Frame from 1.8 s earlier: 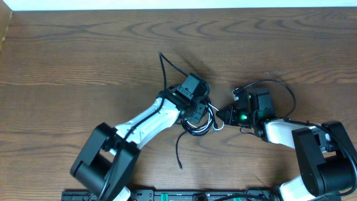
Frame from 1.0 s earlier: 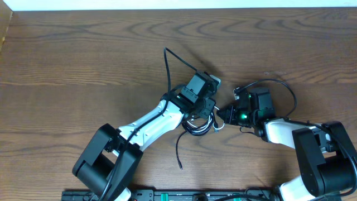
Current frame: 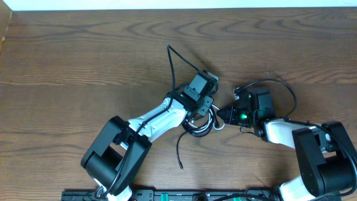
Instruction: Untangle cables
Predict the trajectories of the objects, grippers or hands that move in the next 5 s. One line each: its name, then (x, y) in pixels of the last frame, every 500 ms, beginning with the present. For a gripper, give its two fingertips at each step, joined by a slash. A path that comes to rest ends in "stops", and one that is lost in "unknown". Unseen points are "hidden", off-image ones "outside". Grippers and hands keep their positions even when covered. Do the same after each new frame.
black cable: (197, 123) (197, 127) (198, 131) (199, 135) (199, 138) (197, 137) (196, 134) (195, 133) (194, 135) (193, 140) (192, 139)
white cable: (205, 122) (205, 124) (205, 127) (206, 129) (205, 132) (202, 132) (200, 130) (200, 128) (199, 130) (197, 134) (196, 134)
robot's left gripper: (200, 95)/(206, 99) (197, 100)/(203, 104) (196, 107)/(200, 109) (199, 109)/(200, 110) (208, 112)/(209, 113) (206, 110)/(206, 111) (209, 112)/(209, 113) (201, 105)/(207, 110) (194, 114)/(197, 116) (193, 115)/(197, 118) (193, 117)/(194, 118)
robot's right gripper: (218, 113)/(218, 113) (218, 113)/(218, 113) (218, 113)/(218, 113) (217, 110)/(218, 111) (211, 107)/(217, 106) (207, 115)/(212, 114) (204, 113)/(210, 113) (205, 109)/(213, 110) (205, 109)/(213, 110) (202, 113)/(210, 112) (196, 117)/(204, 116)

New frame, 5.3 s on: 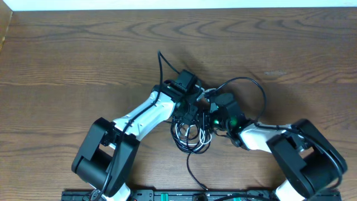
black cable: (190, 138) (180, 131) (180, 119) (184, 119) (188, 119) (188, 120) (185, 121) (182, 122) (180, 125) (178, 127) (177, 134)
white cable: (193, 133) (186, 128) (189, 120) (191, 121) (194, 121) (194, 121) (192, 122) (190, 123) (188, 124) (186, 125) (185, 131)
robot's left gripper: (190, 116)/(191, 117) (196, 112)/(197, 112) (205, 113)/(205, 113) (200, 109)/(205, 112) (201, 97)/(209, 102) (199, 103)/(201, 104) (196, 105)/(197, 105) (196, 101)/(196, 102) (191, 100)/(197, 104) (184, 101)/(191, 105) (183, 110)/(184, 110)
robot's right gripper: (192, 116)/(198, 115) (190, 111)/(191, 111) (202, 100)/(202, 100) (217, 101)/(221, 102) (211, 105)/(215, 105) (211, 106)/(216, 107) (207, 106)/(213, 106) (205, 105)/(213, 105) stops

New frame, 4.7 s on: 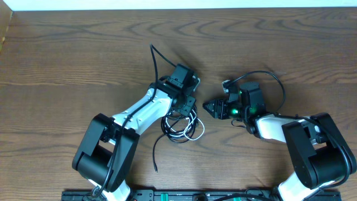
black cable: (177, 128) (177, 137) (185, 137) (185, 135) (186, 131) (188, 126) (192, 120) (195, 113) (191, 108) (187, 103) (183, 95)
white cable: (185, 125) (185, 135) (190, 136) (190, 134) (191, 130) (194, 126) (197, 121) (199, 116) (195, 112) (192, 107) (186, 98)
robot's left gripper: (182, 102)/(189, 106) (187, 116)/(188, 116) (198, 116)/(198, 117) (192, 111)/(192, 111) (196, 111)/(197, 111) (201, 111)/(201, 111) (203, 103)/(203, 104) (188, 91)/(196, 97) (189, 84)/(203, 92) (183, 94)/(184, 95) (181, 66)/(182, 66)
robot's right gripper: (204, 105)/(212, 105) (203, 105)/(210, 104) (202, 109)/(206, 108) (200, 116)/(202, 115) (196, 116)/(201, 114) (195, 110)/(200, 111) (201, 106)/(208, 107) (203, 102)/(211, 103) stops

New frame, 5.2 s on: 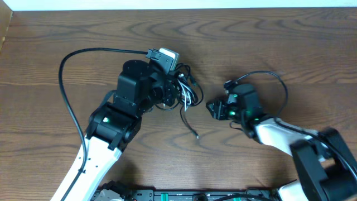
black cable: (182, 92) (188, 97) (191, 101) (192, 102) (189, 99) (192, 96) (198, 101) (201, 106) (203, 111) stops
white cable: (184, 93) (191, 95) (195, 101) (197, 102) (198, 101) (202, 101) (203, 95) (204, 99) (205, 105) stops
robot's left gripper: (177, 70)/(178, 71) (185, 74)/(186, 75) (197, 84)/(197, 85) (187, 85)/(187, 85) (171, 76)/(172, 76) (151, 72)/(152, 72) (166, 89)/(167, 89) (176, 109)/(177, 109) (175, 113)/(191, 118) (161, 102)/(179, 106) (171, 115)/(187, 122)
robot's right gripper: (206, 104)/(215, 105) (197, 109)/(204, 102) (198, 105)/(198, 105) (201, 106)/(201, 106) (204, 102)/(204, 102) (211, 104)/(211, 104) (208, 97)/(210, 97) (217, 101)/(224, 102) (213, 110)/(220, 111) (216, 111)/(222, 114) (216, 123)/(219, 125)

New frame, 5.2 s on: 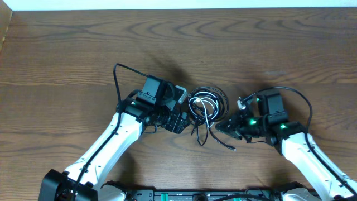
robot's left gripper: (174, 115)/(189, 123) (182, 120)/(197, 130) (181, 120)/(196, 131) (180, 122)/(195, 132) (178, 124)/(195, 135) (178, 124)/(195, 134) (179, 122)/(196, 133) stops
robot's right gripper: (216, 127)/(217, 127) (212, 127)/(216, 131) (204, 123)/(208, 127) (205, 120)/(214, 128) (206, 120)/(215, 128) (207, 120)/(212, 125) (199, 122)/(203, 125) (197, 128)/(199, 129) (200, 125)/(203, 128) (200, 121)/(202, 123) (197, 121)/(200, 124)

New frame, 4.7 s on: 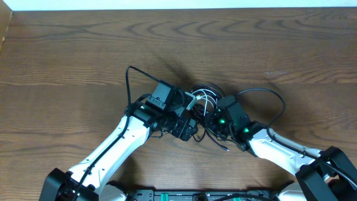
black cable: (203, 108) (202, 107) (202, 107) (202, 106) (203, 106) (203, 106) (203, 106) (203, 106) (204, 105) (213, 105) (216, 106)
white cable: (203, 103) (202, 103) (202, 102) (202, 102) (203, 102) (203, 102) (204, 102) (204, 101) (206, 100) (217, 100) (218, 102)
robot's left gripper: (180, 120)/(197, 131) (179, 120)/(195, 130) (180, 120)/(194, 129) (180, 120)/(194, 129) (175, 118)/(196, 131) (187, 123)/(196, 129) (183, 120)/(193, 127) (187, 125)/(189, 127) (184, 115)/(185, 116) (182, 111)/(183, 111) (181, 110)/(181, 111)
robot's right gripper: (199, 120)/(202, 123) (194, 120)/(197, 123) (194, 121)/(194, 121) (195, 122)/(195, 122) (197, 122)/(197, 122) (198, 121)/(198, 121) (197, 121)/(197, 121) (197, 121)/(197, 121) (204, 116)/(204, 116) (244, 99)/(244, 99) (270, 103)/(270, 103)

